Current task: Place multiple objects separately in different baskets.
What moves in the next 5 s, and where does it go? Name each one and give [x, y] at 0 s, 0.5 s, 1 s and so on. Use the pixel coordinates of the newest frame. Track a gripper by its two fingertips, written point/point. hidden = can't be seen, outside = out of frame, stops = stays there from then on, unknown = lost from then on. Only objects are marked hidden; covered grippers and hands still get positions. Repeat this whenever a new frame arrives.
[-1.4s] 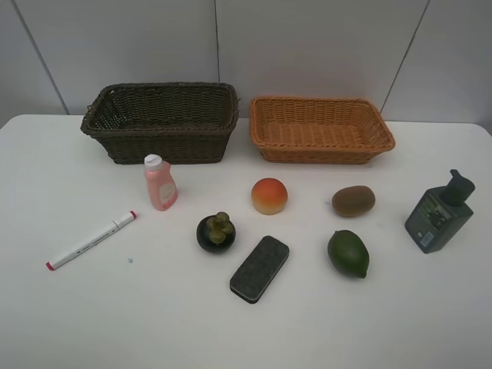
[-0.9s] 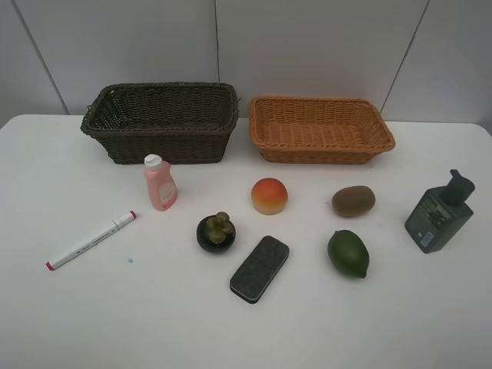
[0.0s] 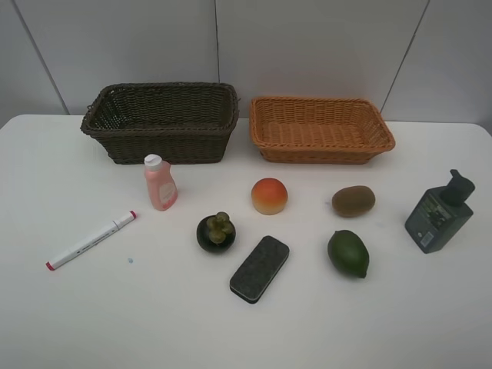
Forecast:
dark green pump bottle: [440, 214] [440, 214] [440, 214] [440, 214] [440, 214] [440, 214] [443, 214] [447, 208] [433, 137] [362, 69] [263, 62]
black robot gripper: outside outside [460, 171]/[489, 175] [450, 183]/[480, 184] [431, 204]/[465, 197] [421, 219]/[454, 208] [428, 218]/[451, 208] [432, 212]/[455, 202] [419, 137]/[446, 133] [348, 69]/[377, 67] [251, 63]/[274, 60]

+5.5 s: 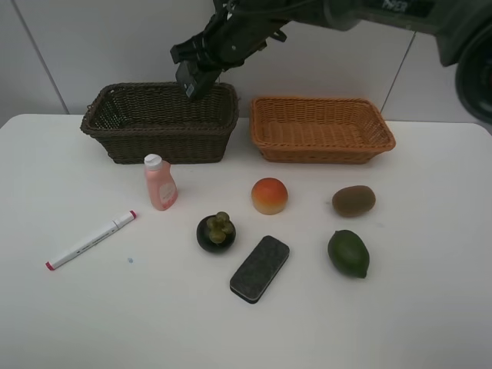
dark green pump bottle: [204, 72] [197, 115] [197, 118] [197, 122] [200, 127] stops
black robot gripper: [194, 79]/[209, 66] [185, 123]/[201, 110] [179, 114]/[199, 102] [173, 104]/[197, 94] [178, 45]/[201, 31] [236, 61]/[281, 36] [275, 111]/[318, 83] [296, 171]/[341, 147] [316, 231]/[363, 212] [322, 259]/[369, 242] [319, 267]/[366, 251]

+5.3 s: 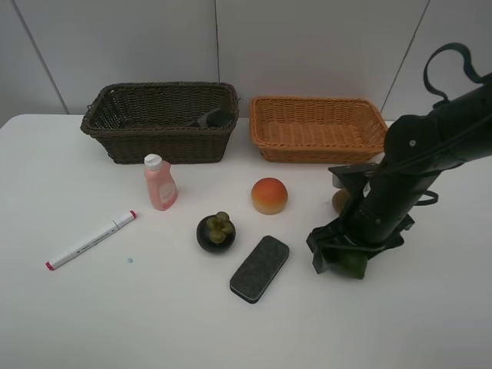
green lime: [347, 255] [346, 257] [347, 231] [353, 147] [359, 92] [355, 109] [353, 119] [353, 123] [353, 129] [358, 128] [358, 128]
black robot gripper: [318, 273]/[366, 257] [324, 271]/[363, 257] [323, 244]/[364, 231] [332, 155]/[369, 147] [341, 97]/[373, 93] [338, 114]/[369, 110] [335, 124]/[369, 120] [333, 127]/[373, 123] [343, 117]/[384, 111] [357, 132]/[385, 112] [365, 201]/[373, 168]

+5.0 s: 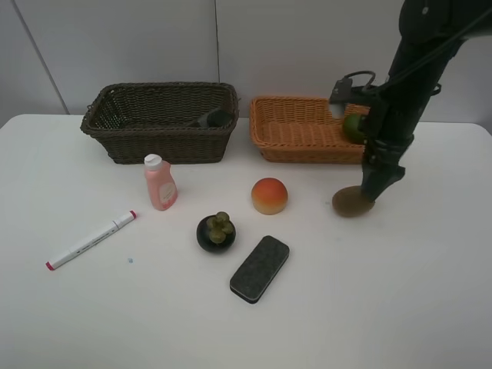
brown kiwi: [354, 201] [354, 201] [354, 201] [354, 201] [354, 201] [357, 179] [351, 98] [334, 76] [323, 113] [323, 119] [299, 115]
black robot gripper: [366, 201]/[374, 168] [356, 204]/[363, 173] [351, 221]/[358, 190] [348, 227]/[356, 194] [350, 223]/[356, 197] [353, 201]/[359, 173] [337, 113]/[361, 96] [314, 83]/[349, 76] [304, 120]/[337, 113] [304, 125]/[339, 119] [304, 124]/[342, 119]

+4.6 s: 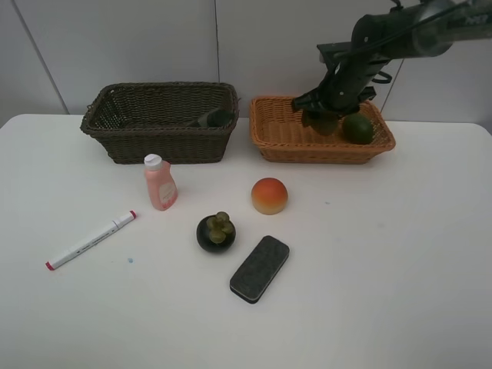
brown kiwi: [324, 120] [294, 115] [278, 120] [272, 122] [272, 122] [272, 122] hidden hidden hidden hidden hidden
black robot gripper: [304, 126]/[340, 119] [305, 123]/[342, 119] [306, 119]/[346, 112] [297, 122]/[338, 113] [280, 130]/[323, 119] [265, 142]/[310, 128] [260, 166]/[303, 152] [254, 191]/[296, 176] [250, 211]/[290, 195] [250, 210]/[289, 194] [253, 207]/[289, 191]

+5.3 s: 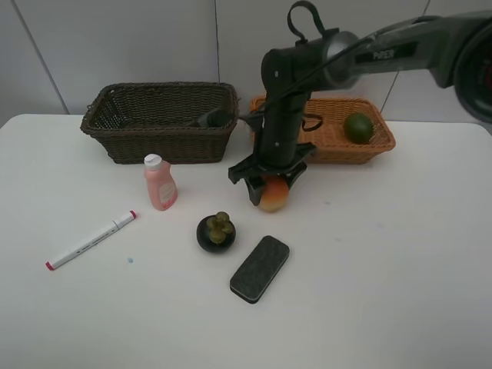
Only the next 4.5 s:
red-orange peach: [271, 193] [292, 124] [317, 89] [317, 101] [316, 113] [314, 121] [312, 125] [310, 129] stops
black robot gripper: [255, 204]/[289, 190] [270, 136]/[312, 119] [300, 96]/[336, 88] [299, 108]/[334, 100] [299, 120]/[333, 112] [294, 126]/[329, 118] [286, 129]/[324, 118] [277, 131]/[319, 119] [247, 150]/[291, 133] [217, 209]/[261, 183]

